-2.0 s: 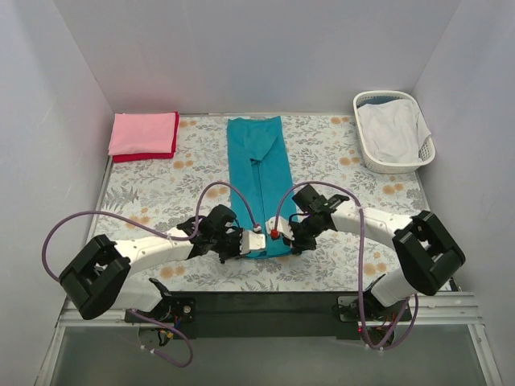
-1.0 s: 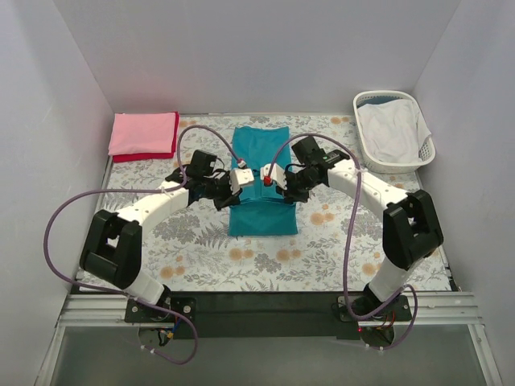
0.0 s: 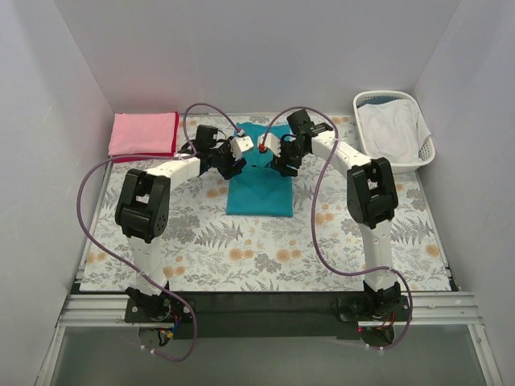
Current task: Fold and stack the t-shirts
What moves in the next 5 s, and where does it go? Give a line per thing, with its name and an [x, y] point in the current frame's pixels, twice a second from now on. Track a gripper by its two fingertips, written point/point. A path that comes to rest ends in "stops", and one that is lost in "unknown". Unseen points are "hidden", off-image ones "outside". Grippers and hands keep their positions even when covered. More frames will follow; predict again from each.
teal t-shirt: [261, 170] [261, 170] [260, 178] [256, 191] [253, 193] [253, 193] [254, 194] [255, 208] [255, 226] [253, 237] [252, 247]
robot's left gripper: [236, 160]/[241, 172] [236, 171]/[239, 175] [236, 201]/[239, 203] [228, 221]/[233, 228] [229, 241]/[231, 255] [232, 235]/[234, 249] [234, 239]/[234, 240] [234, 246]/[234, 248] [222, 203]/[223, 204] [222, 208]/[223, 209] [221, 225]/[224, 232]
robot's right gripper: [283, 176]/[284, 161] [276, 171]/[278, 167] [277, 208]/[278, 206] [284, 220]/[287, 212] [292, 244]/[291, 231] [290, 242]/[288, 231] [288, 237]/[288, 237] [290, 242]/[290, 242] [278, 206]/[278, 206] [275, 211]/[275, 211] [279, 229]/[280, 223]

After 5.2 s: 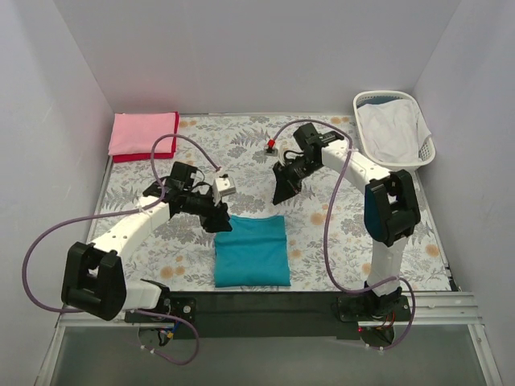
robot's left gripper: [230, 219]/[233, 229] [248, 227]/[250, 238] [252, 237]/[252, 240] [253, 225]/[253, 227] [252, 224]/[252, 226] [255, 235]/[255, 237] [256, 242]/[256, 244] [258, 226]/[258, 227] [257, 219]/[257, 220] stops
robot's right gripper: [272, 204]/[273, 203] [254, 218]/[254, 218] [252, 231]/[252, 231] [254, 236]/[254, 236] [255, 235]/[255, 235] [251, 220]/[251, 220] [254, 237]/[254, 237] [254, 238]/[254, 238] [254, 238]/[254, 238] [253, 226]/[254, 225] [264, 194]/[266, 191]

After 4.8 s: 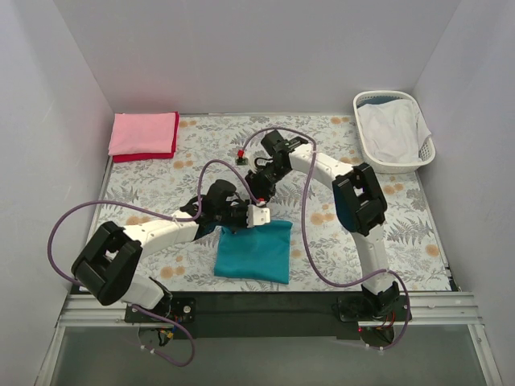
teal t-shirt: [254, 251] [254, 247] [254, 247] [261, 228] [265, 216] [264, 213] stops
robot's left gripper: [258, 221]/[258, 222] [252, 191]/[255, 200] [245, 222]/[250, 225] [242, 210]/[246, 208] [245, 192]/[252, 189] [248, 222]/[257, 208] [245, 215]/[253, 205] [251, 232]/[259, 217] [242, 220]/[251, 209] [264, 230]/[276, 218] [262, 217]/[273, 210]
robot's right gripper: [251, 210]/[252, 207] [291, 182]/[293, 180] [272, 225]/[272, 225] [278, 205]/[278, 205] [275, 189]/[282, 186] [268, 217]/[274, 221] [269, 208]/[274, 207] [265, 226]/[271, 231] [276, 220]/[282, 222] [297, 199]/[304, 201] [288, 206]/[295, 207]

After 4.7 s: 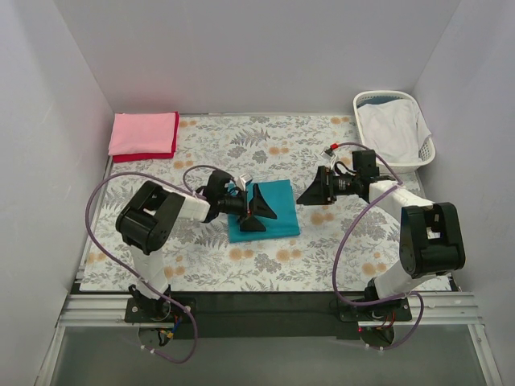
robot's left gripper: [265, 229]/[277, 217] [257, 218]/[267, 211] [237, 235]/[247, 221] [198, 171]/[218, 171] [174, 177]/[194, 165] [173, 185]/[188, 172] [173, 186]/[188, 172] [174, 190]/[189, 176] [176, 192]/[190, 177] [192, 210]/[202, 192] [216, 217]/[226, 198]
robot's right gripper: [297, 200]/[303, 202] [283, 212]/[290, 211] [276, 224]/[284, 228] [272, 181]/[286, 162] [251, 203]/[260, 182] [238, 240]/[239, 223] [233, 240]/[234, 229] [233, 238]/[234, 225] [235, 227]/[235, 226] [234, 228]/[234, 228] [233, 222]/[233, 222]

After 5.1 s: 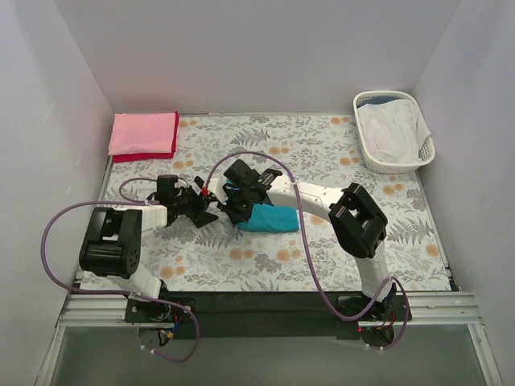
teal t-shirt: [264, 204] [262, 205] [259, 206] [254, 205] [242, 197] [210, 156] [192, 135] [182, 125] [180, 119] [177, 121] [169, 124]
robot's left gripper: [217, 217]/[227, 198] [229, 206]/[237, 191] [232, 195]/[237, 186] [235, 188]/[238, 184] [226, 177]/[227, 176] [201, 130]/[203, 130] [180, 104]/[182, 104] [176, 97]/[178, 98] [173, 88]/[175, 89] [171, 90]/[173, 90] [163, 92]/[165, 93]
robot's right gripper: [233, 222]/[233, 222] [230, 218]/[230, 218] [226, 214]/[226, 214] [224, 209]/[224, 209] [232, 206]/[244, 189] [255, 196]/[269, 180] [255, 196]/[268, 180] [255, 196]/[268, 181] [255, 198]/[268, 183] stops

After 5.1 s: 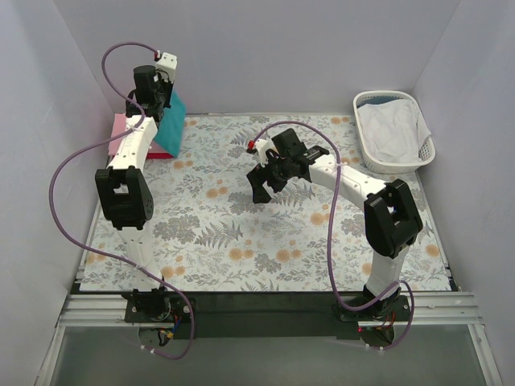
teal t-shirt: [168, 124] [166, 122] [162, 127] [157, 128] [152, 126] [149, 129] [145, 129] [143, 130] stops
robot's left gripper: [162, 92]/[164, 93] [156, 90]/[158, 91] [147, 93]/[149, 94] [139, 100]/[141, 101] [132, 102]/[134, 103] [125, 110]/[129, 112] [118, 103]/[131, 108] [143, 126]/[152, 128] [173, 143]/[183, 147] [168, 135]/[178, 140] [170, 140]/[176, 143]
robot's right gripper: [254, 201]/[267, 185] [254, 202]/[267, 186] [253, 205]/[266, 190] [252, 208]/[265, 194] [250, 211]/[262, 196] [248, 215]/[260, 200] [247, 216]/[259, 201] [250, 211]/[263, 197] stops

